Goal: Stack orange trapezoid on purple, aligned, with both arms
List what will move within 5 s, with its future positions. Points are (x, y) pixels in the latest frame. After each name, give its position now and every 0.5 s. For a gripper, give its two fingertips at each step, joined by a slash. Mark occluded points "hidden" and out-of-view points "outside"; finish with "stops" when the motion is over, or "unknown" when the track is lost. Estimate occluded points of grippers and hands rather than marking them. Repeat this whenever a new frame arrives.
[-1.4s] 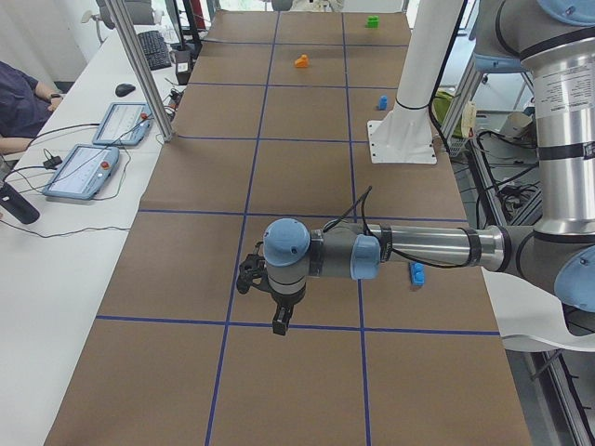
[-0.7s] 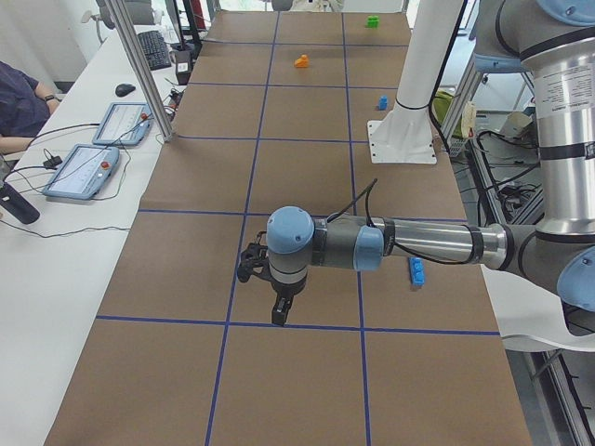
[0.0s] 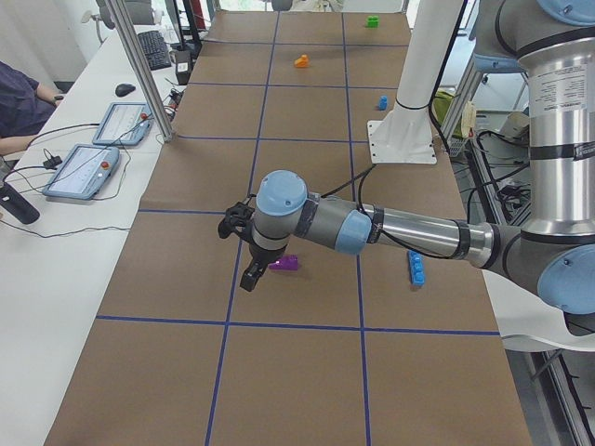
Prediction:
purple trapezoid block: (284, 263) (284, 263) (284, 263) (284, 263) (284, 263) (284, 263) (283, 263) (283, 263) (280, 241) (283, 195) (299, 143)
robot's left gripper: (252, 287)/(270, 259) (239, 280)/(258, 253) (250, 279)/(266, 252) (268, 274)/(275, 248) (280, 274)/(285, 250) (285, 272)/(291, 251) (286, 271)/(289, 258) (286, 270)/(289, 259) (284, 250)/(287, 242) (280, 199)/(282, 192) (303, 147)/(304, 141)
robot's right gripper: (307, 3)/outside outside (293, 0)/outside (296, 4)/outside (297, 5)/outside (297, 5)/outside (297, 5)/outside (297, 5)/outside (297, 6)/outside stops

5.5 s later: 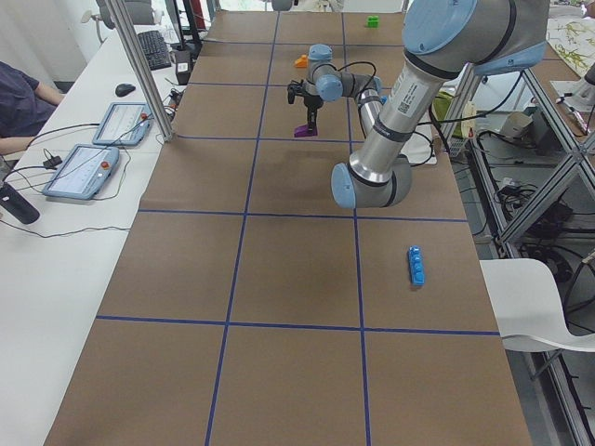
robot's left gripper: (308, 134)/(308, 129) (306, 138)/(306, 133) (306, 138)/(306, 133) (305, 138)/(305, 133) (304, 138)/(305, 133) (304, 138)/(305, 133) (304, 138)/(304, 133) (303, 140)/(305, 128) (301, 132)/(305, 118) (293, 154)/(303, 139) (256, 193)/(276, 177)
robot's right gripper: (298, 8)/(292, 3) (298, 9)/(292, 3) (298, 9)/(292, 3) (298, 9)/(292, 3) (298, 9)/(292, 4) (298, 9)/(292, 4) (298, 10)/(292, 4) (298, 10)/(292, 4) (298, 13)/(293, 7) (300, 25)/(298, 18) (305, 44)/(305, 36)

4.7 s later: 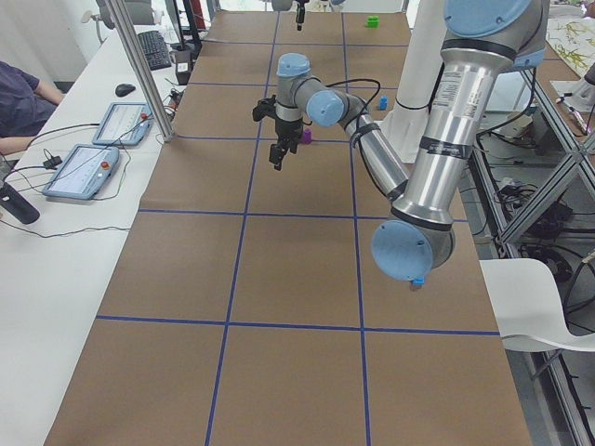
orange trapezoid block: hidden hidden (301, 62) (301, 63) (301, 64) (299, 65) (293, 69) (291, 81) (297, 109) (301, 120) (303, 123)
robot's left gripper: (278, 170)/(293, 154) (248, 204)/(270, 187) (247, 210)/(269, 193) (250, 215)/(272, 196) (250, 215)/(272, 197) (249, 235)/(269, 214) (242, 279)/(261, 252) (249, 293)/(267, 263) (253, 295)/(271, 265) stops
robot's right gripper: (302, 33)/(301, 26) (306, 52)/(306, 44) (307, 63)/(308, 56) (306, 67)/(306, 61) (305, 67)/(305, 64) (302, 68)/(302, 65) (294, 68)/(295, 65) (297, 90)/(298, 86) (301, 116)/(303, 112) (304, 124)/(306, 120) (307, 129)/(309, 124)

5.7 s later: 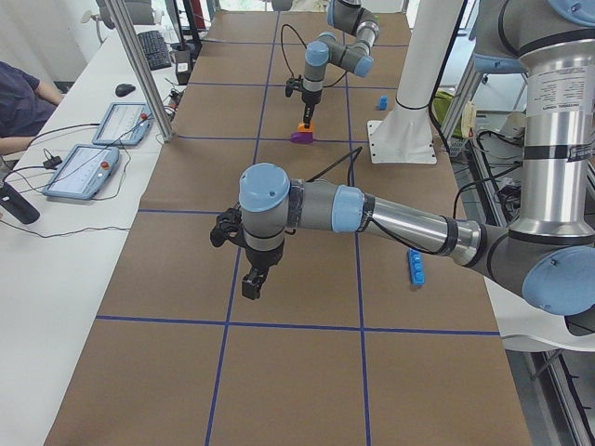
robot's left gripper: (256, 295)/(273, 265) (256, 295)/(273, 265) (256, 295)/(273, 265) (256, 295)/(273, 265) (256, 295)/(273, 265) (256, 295)/(273, 265) (256, 295)/(273, 265) (256, 295)/(273, 265) (256, 297)/(273, 266) (265, 305)/(281, 274) (272, 309)/(287, 278)
robot's right gripper: (310, 130)/(311, 125) (311, 132)/(312, 127) (312, 132)/(312, 127) (312, 132)/(312, 127) (313, 133)/(312, 128) (314, 134)/(314, 129) (315, 136)/(314, 131) (316, 137)/(314, 125) (310, 123)/(309, 110) (291, 86)/(291, 75) (280, 51)/(277, 40)

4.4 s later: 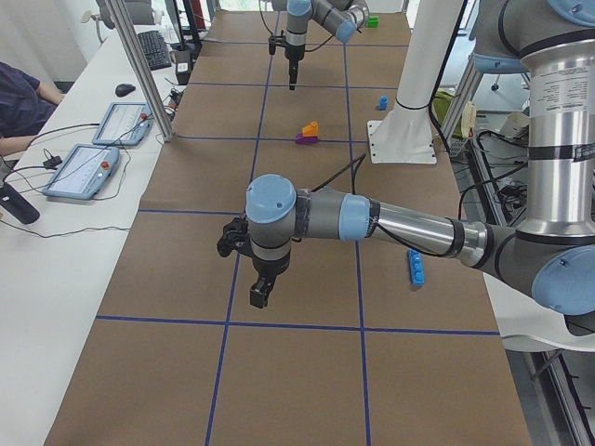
robot's left gripper: (264, 303)/(280, 272) (272, 310)/(287, 278) (274, 309)/(289, 278) (275, 310)/(289, 279) (275, 311)/(290, 279) (276, 311)/(291, 280) (277, 312)/(292, 280) (281, 316)/(295, 284) stops
robot's right gripper: (293, 90)/(293, 79) (281, 55)/(278, 44) (289, 19)/(286, 10) (303, 8)/outside (307, 4)/outside stops

